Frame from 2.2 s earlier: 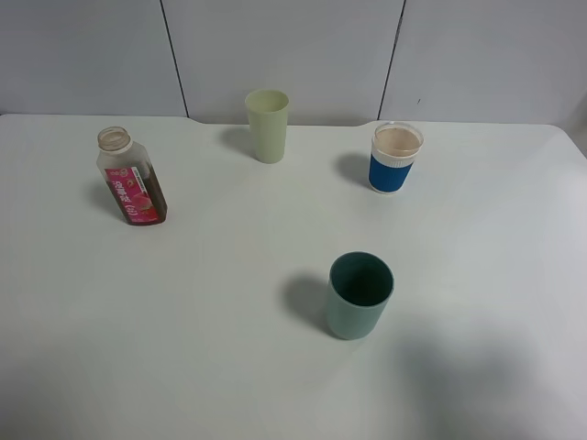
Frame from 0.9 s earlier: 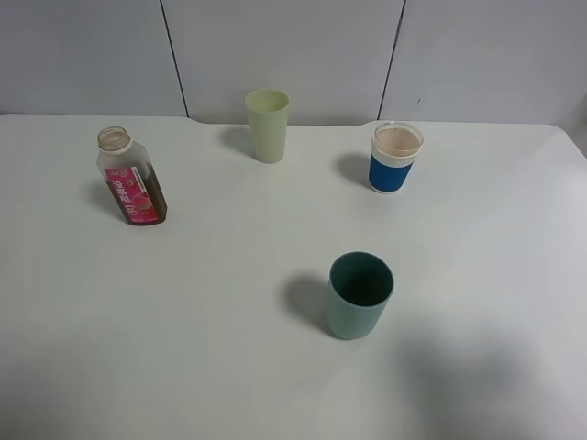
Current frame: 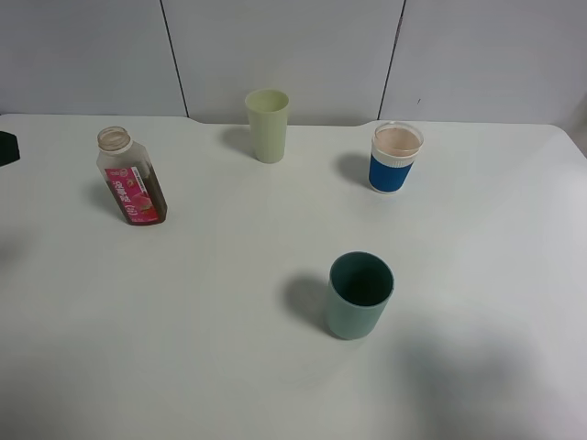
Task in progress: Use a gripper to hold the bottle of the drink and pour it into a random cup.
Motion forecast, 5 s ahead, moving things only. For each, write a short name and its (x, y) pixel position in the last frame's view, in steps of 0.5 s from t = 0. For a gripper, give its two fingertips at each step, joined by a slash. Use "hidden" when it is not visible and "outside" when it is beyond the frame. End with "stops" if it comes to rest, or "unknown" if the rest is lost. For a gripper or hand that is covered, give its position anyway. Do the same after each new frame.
black gripper: (18, 149)/(0, 142) (15, 155)/(0, 146) outside outside outside outside (32, 195)/(12, 192) (62, 176)/(43, 173) (83, 184)/(61, 179) (100, 188)/(79, 179) (104, 188)/(82, 176)

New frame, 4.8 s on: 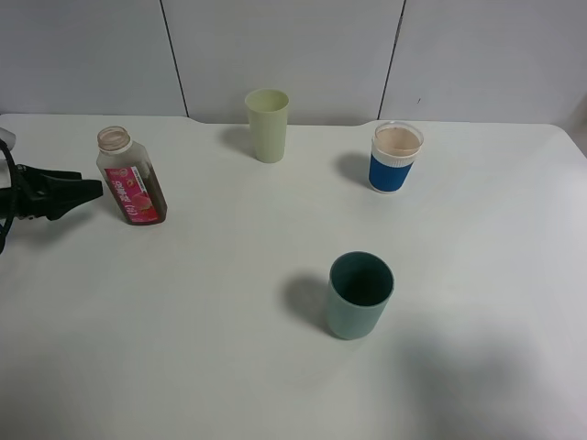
drink bottle with pink label: (133, 180) (133, 180) (133, 180) (133, 180) (133, 180) (134, 180) (135, 181) (141, 181) (146, 186) (141, 169) (123, 128)
black gripper: (102, 188)/(82, 177) (109, 187)/(83, 174) (118, 195)/(92, 177) (126, 202)/(102, 180) (139, 201)/(114, 174) (153, 198)/(128, 166) (163, 205)/(143, 170) (176, 207)/(157, 175) (174, 205)/(163, 181) (169, 185)/(159, 163) (155, 143)/(142, 122)

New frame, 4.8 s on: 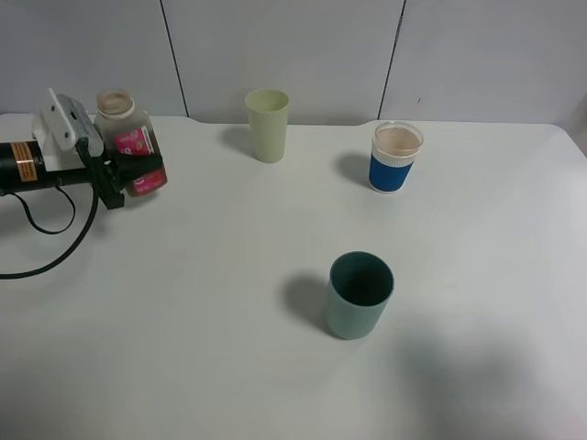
drink bottle with pink label: (131, 146) (106, 91) (125, 85) (139, 83) (156, 80) (174, 77) (191, 75) (202, 80) (206, 81) (212, 82) (220, 83)
black gripper: (162, 161)/(150, 140) (140, 105)/(124, 85) (158, 96)/(134, 82) (174, 110)/(142, 91) (190, 116)/(154, 91) (204, 114)/(170, 85) (218, 114)/(185, 81) (225, 119)/(197, 80) (226, 119)/(201, 77) (229, 118)/(208, 73) (233, 117)/(217, 70)

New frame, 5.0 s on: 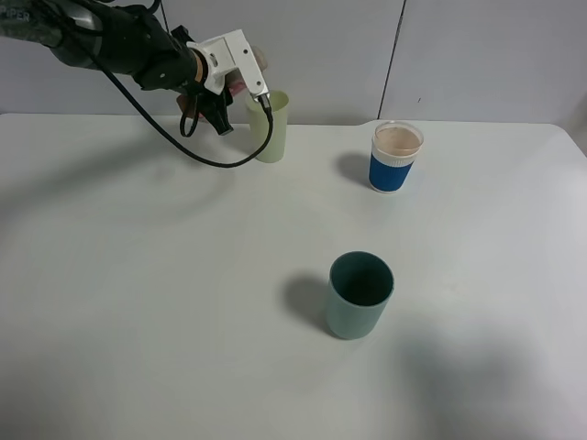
drink bottle with pink label: (220, 83) (217, 83) (214, 83) (210, 83) (206, 82) (218, 73) (216, 71) (215, 68) (215, 66) stops
black gripper: (233, 117)/(217, 70) (228, 116)/(216, 67) (223, 115)/(215, 64) (218, 114)/(213, 62) (214, 112)/(212, 60) (222, 101)/(224, 50) (219, 99)/(224, 48) (216, 96)/(223, 46) (215, 95)/(224, 44) stops

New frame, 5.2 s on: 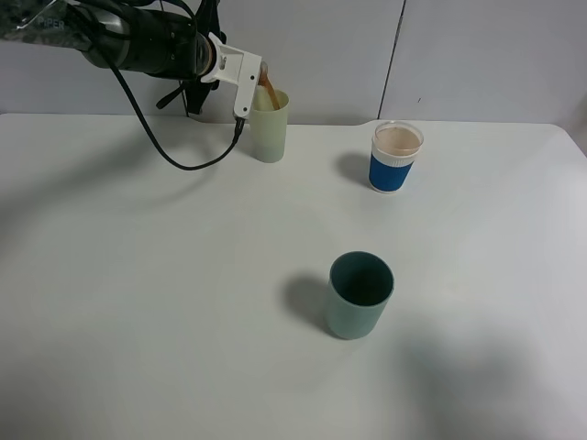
drink bottle with pink label: (216, 62) (216, 61) (216, 59) (215, 56) (215, 55) (215, 53) (217, 54) (225, 54) (226, 47) (228, 42) (229, 40)
black gripper: (212, 91)/(227, 41) (211, 89)/(229, 40) (211, 86)/(230, 39) (208, 83)/(229, 36) (206, 81)/(230, 35) (206, 79)/(231, 35) (209, 80)/(232, 35) (215, 79)/(241, 35) (215, 73)/(242, 29) (216, 69)/(244, 24) (219, 68)/(244, 22)

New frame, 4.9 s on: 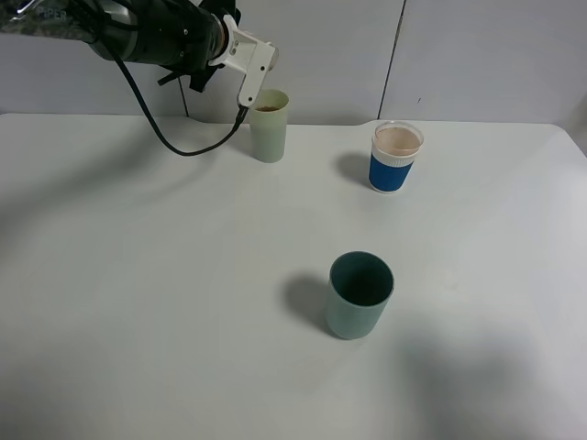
drink bottle with pink label: (229, 41) (229, 34) (221, 33) (213, 32) (202, 43) (182, 66) (139, 89) (146, 124) (154, 152) (156, 155) (157, 158)
black gripper: (218, 69)/(245, 23) (224, 67)/(238, 16) (226, 70)/(223, 23) (228, 72)/(209, 30) (230, 84)/(196, 51) (218, 110)/(178, 84) (180, 132)/(138, 113) (184, 162)/(143, 145) (190, 186)/(150, 169) (191, 189)/(151, 172) (192, 192)/(152, 175)

